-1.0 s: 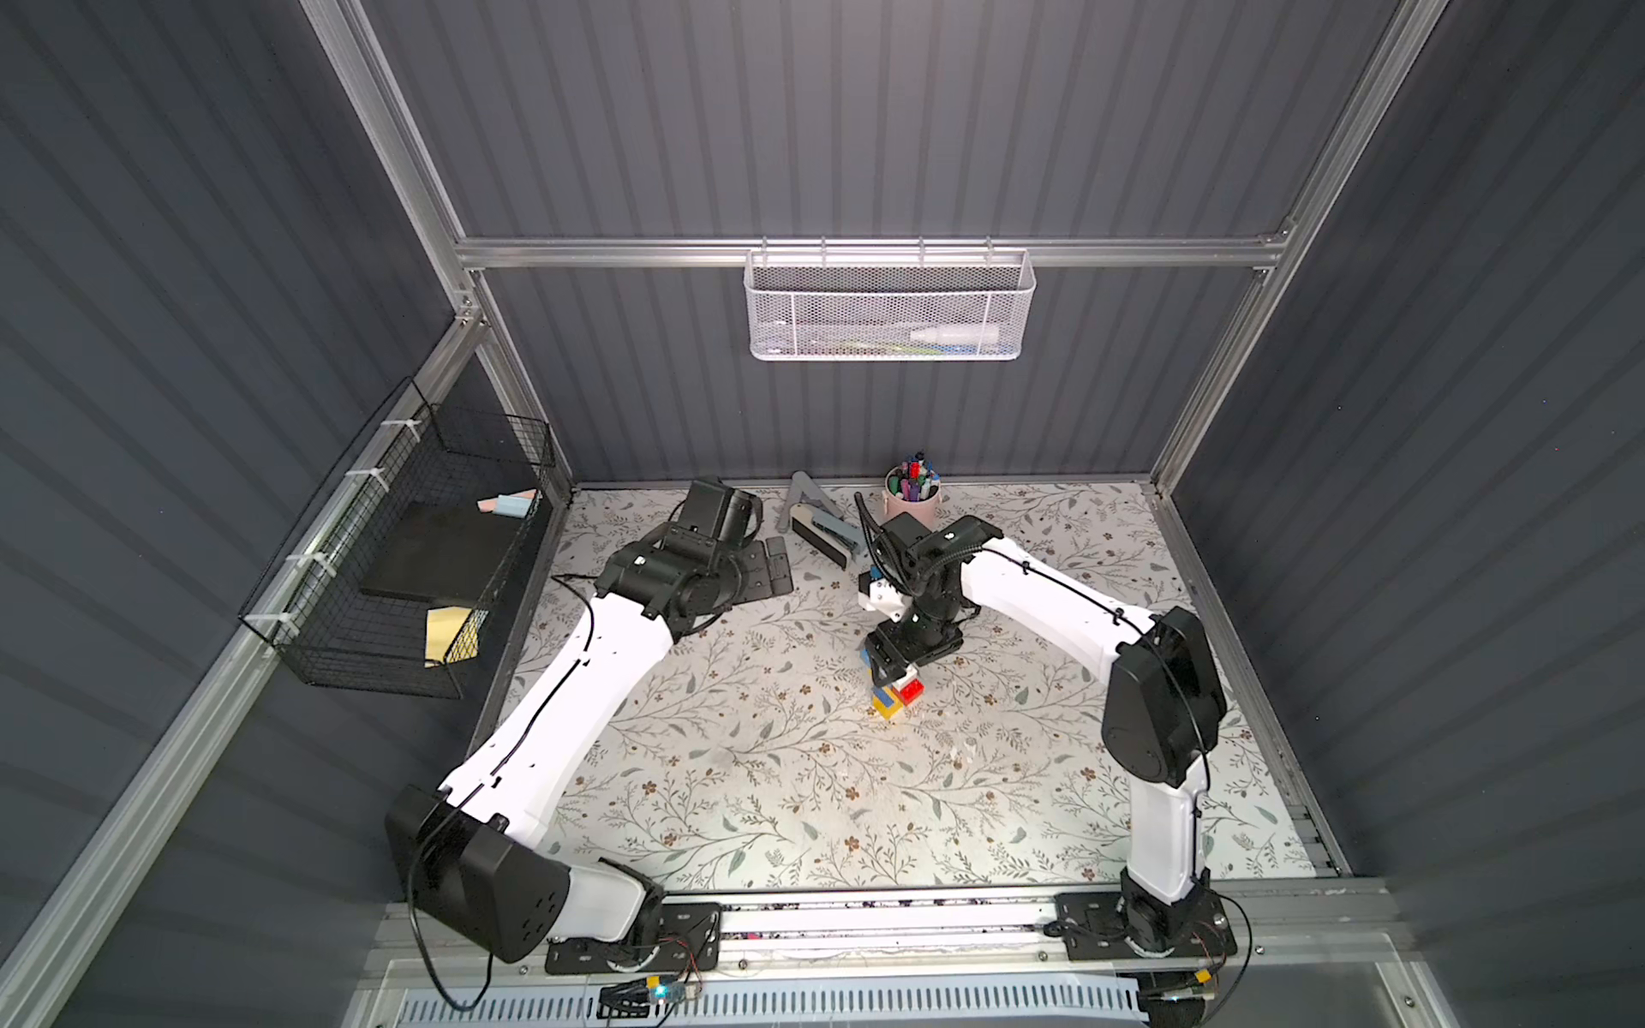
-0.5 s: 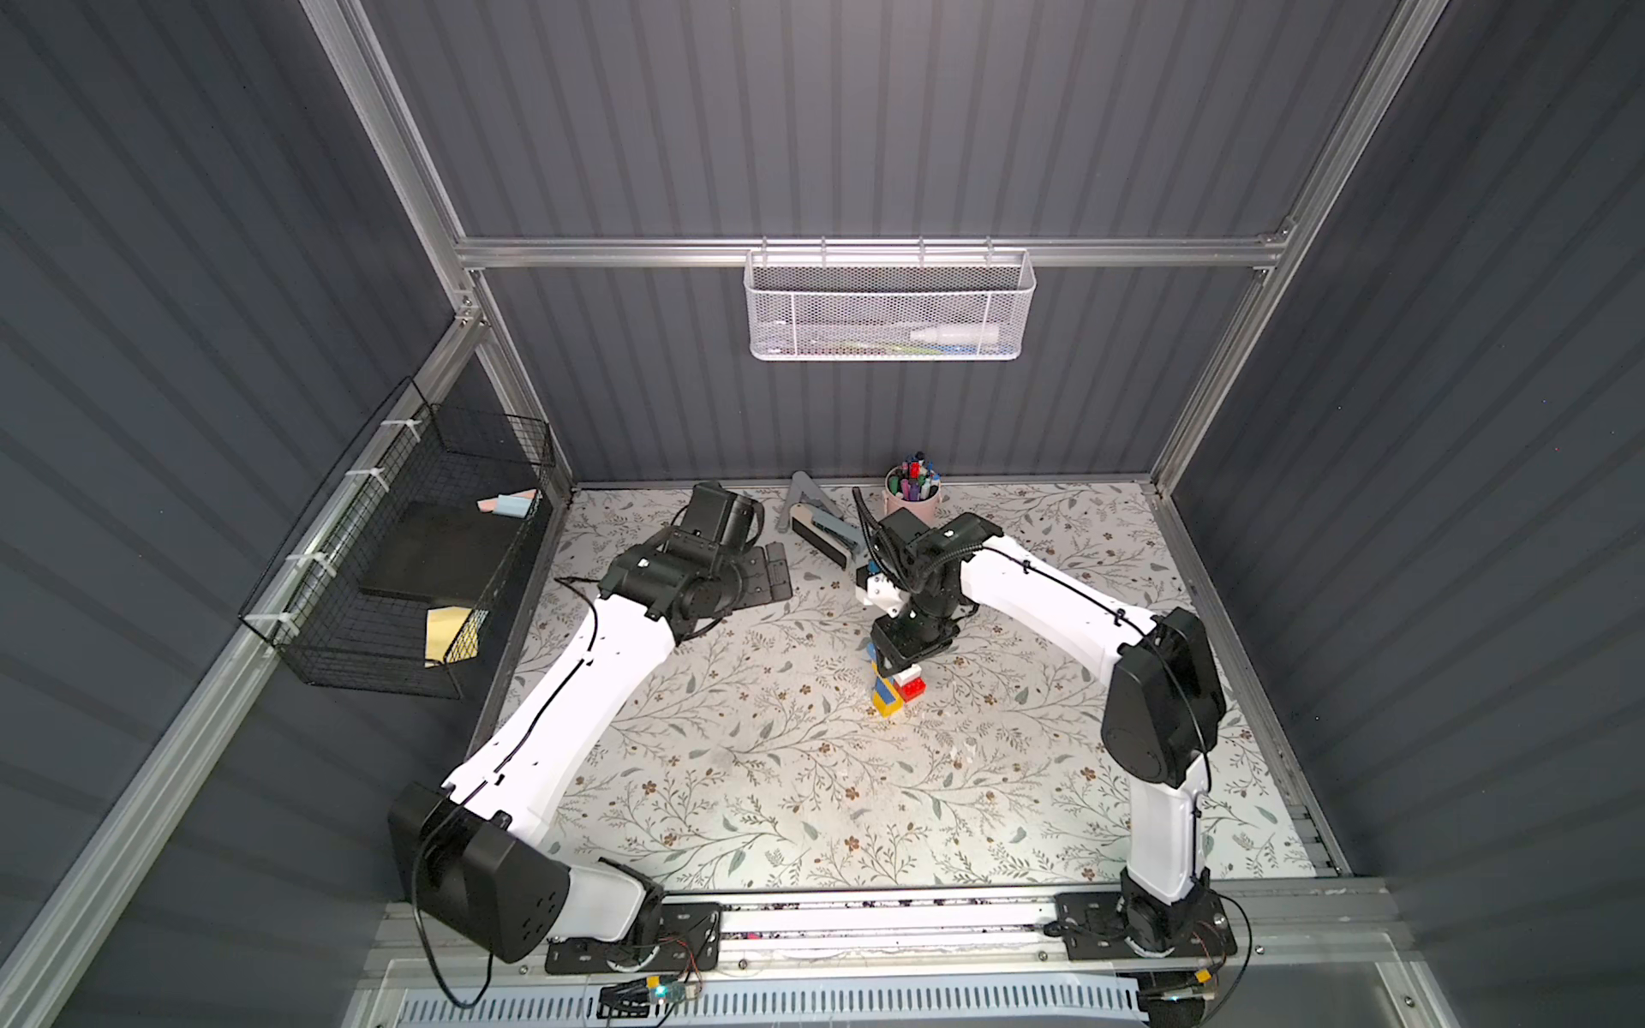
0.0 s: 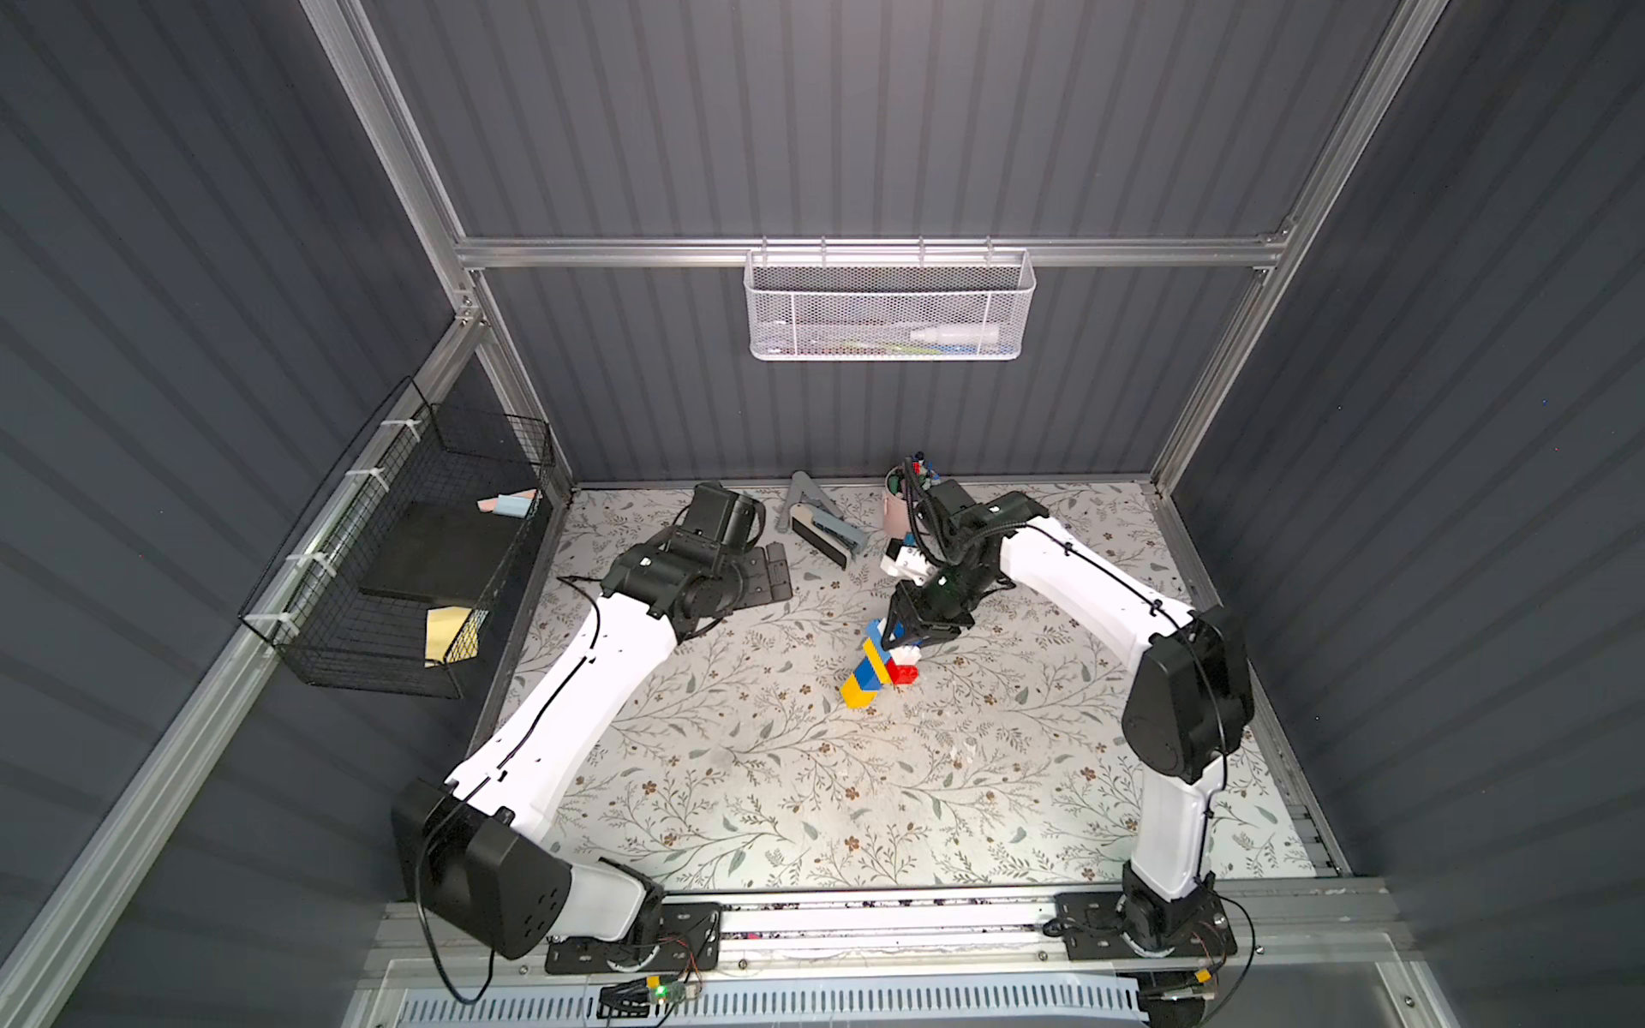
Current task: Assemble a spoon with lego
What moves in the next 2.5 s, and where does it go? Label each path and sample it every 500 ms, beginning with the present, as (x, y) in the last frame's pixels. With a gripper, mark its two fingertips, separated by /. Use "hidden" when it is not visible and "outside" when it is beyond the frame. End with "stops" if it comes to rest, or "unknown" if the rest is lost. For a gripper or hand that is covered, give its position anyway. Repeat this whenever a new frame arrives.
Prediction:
robot's left gripper: (710, 586)/(780, 572) (715, 590)/(784, 577) (716, 597)/(784, 585) (693, 615)/(759, 598) (581, 669)/(644, 641) (629, 636)/(688, 623)
robot's right gripper: (883, 648)/(902, 648) (900, 660)/(913, 675) (909, 667)/(926, 696) (958, 654)/(998, 697) (1047, 648)/(1110, 663) (1073, 628)/(1136, 641)

